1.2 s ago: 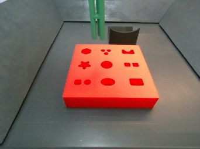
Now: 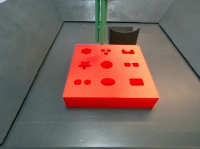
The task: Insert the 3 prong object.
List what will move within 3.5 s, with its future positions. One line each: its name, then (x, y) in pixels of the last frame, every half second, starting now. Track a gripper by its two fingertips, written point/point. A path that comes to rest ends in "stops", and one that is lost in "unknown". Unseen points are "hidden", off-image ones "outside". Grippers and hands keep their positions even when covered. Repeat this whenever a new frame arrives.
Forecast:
green three-prong peg: (101, 15) (104, 16) (108, 17) (109, 20) (109, 24) (108, 28) (107, 31) (107, 41)
robot gripper: outside outside outside (103, 3)/(118, 8) (102, 8)/(117, 13) (102, 13)/(116, 19) (101, 18)/(114, 25) (102, 29)/(114, 35)

